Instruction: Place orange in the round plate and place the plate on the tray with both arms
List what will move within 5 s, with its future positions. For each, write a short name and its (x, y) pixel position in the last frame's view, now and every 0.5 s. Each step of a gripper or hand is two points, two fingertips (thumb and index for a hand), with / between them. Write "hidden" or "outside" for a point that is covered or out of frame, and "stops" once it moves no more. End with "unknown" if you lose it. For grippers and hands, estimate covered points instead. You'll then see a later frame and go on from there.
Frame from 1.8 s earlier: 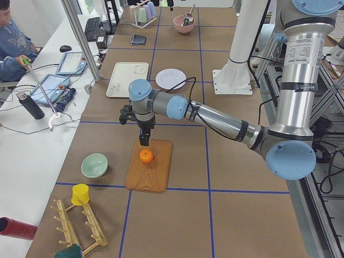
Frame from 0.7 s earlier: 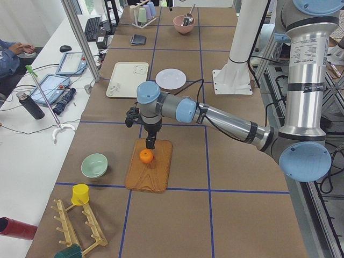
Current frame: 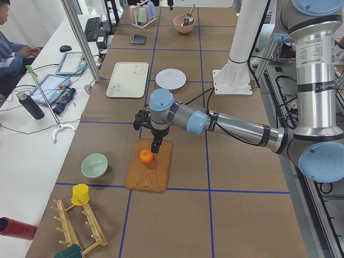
orange: (146, 156) (146, 156) (146, 156) (146, 156) (146, 156) (146, 156) (146, 156) (146, 156) (149, 140) (152, 121) (156, 101)
hand (person's right) on the left: (34, 49)/(38, 52) (38, 42)/(41, 45) (43, 35)/(44, 39) outside outside outside outside outside outside outside outside
robot's left gripper: (156, 151)/(162, 135) (159, 157)/(165, 141) (148, 158)/(154, 143) (145, 158)/(152, 144) (145, 158)/(150, 145) (144, 163)/(149, 150) (143, 162)/(148, 149) (143, 161)/(148, 148) (144, 161)/(148, 151) (143, 140)/(144, 131) (155, 109)/(153, 101)
robot's right gripper: (172, 10)/(169, 6) (171, 10)/(169, 6) (170, 11)/(167, 7) (172, 15)/(168, 11) (173, 17)/(169, 13) (173, 18)/(169, 14) stops

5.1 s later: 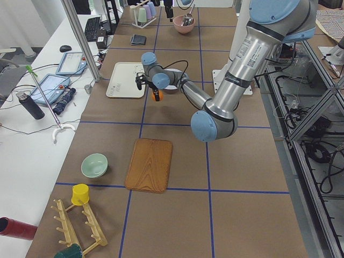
orange: (157, 96) (165, 79) (168, 77) (171, 77) (172, 78) stops
robot's left gripper: (158, 102)/(156, 94) (166, 83)/(164, 76) (171, 77)/(169, 71) (173, 80)/(171, 74) (172, 82)/(170, 76) (172, 83)/(170, 75) (169, 82)/(167, 72) (164, 85)/(161, 75) (161, 87)/(159, 77) stops
robot's right gripper: (171, 22)/(168, 18) (172, 29)/(169, 25) (173, 38)/(171, 34) (174, 44)/(172, 40) (174, 48)/(173, 44) (173, 51)/(172, 47) (171, 55)/(171, 51) (166, 61)/(169, 60) (166, 64)/(170, 65) (168, 66)/(172, 69) (168, 66)/(173, 69)

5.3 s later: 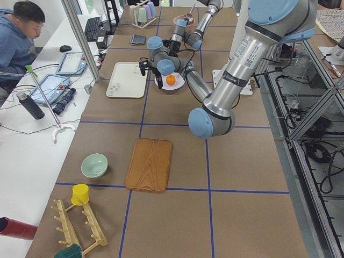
orange: (170, 80) (170, 80) (170, 80) (170, 80) (166, 81) (161, 80) (153, 76) (143, 75) (134, 75) (127, 75) (125, 75)
white round plate: (170, 80) (170, 80) (170, 80) (169, 80) (168, 80) (165, 79) (158, 74) (148, 74) (138, 74) (131, 75) (129, 76)
robot's right gripper: (167, 64)/(172, 67) (170, 68)/(175, 71) (171, 71)/(175, 73) (172, 73)/(175, 75) (173, 73)/(174, 74) (170, 70)/(171, 70) (165, 66)/(165, 66) (155, 65)/(155, 66) (146, 69)/(147, 69) (140, 71)/(140, 72) (138, 72)/(139, 74)

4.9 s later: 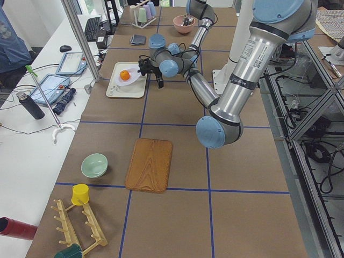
robot's left gripper: (160, 88)/(157, 76) (160, 88)/(157, 77) (160, 89)/(157, 77) (158, 92)/(156, 81) (153, 108)/(154, 95) (146, 130)/(151, 117) (138, 150)/(145, 136) (139, 149)/(145, 134) (145, 151)/(151, 135) (158, 161)/(161, 143) (156, 168)/(159, 150)
robot's right gripper: (138, 72)/(139, 73) (137, 69)/(143, 75) (145, 63)/(153, 70) (151, 53)/(158, 57) (149, 32)/(155, 33) (155, 16)/(156, 14) (160, 8)/(157, 3) (164, 7)/(160, 2) stops

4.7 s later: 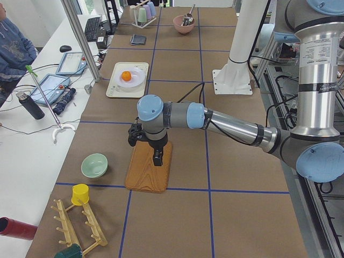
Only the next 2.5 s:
robot's left gripper: (160, 163)/(162, 145) (151, 172)/(156, 154) (146, 169)/(151, 151) (150, 167)/(155, 148) (147, 169)/(153, 151) (144, 171)/(150, 153)

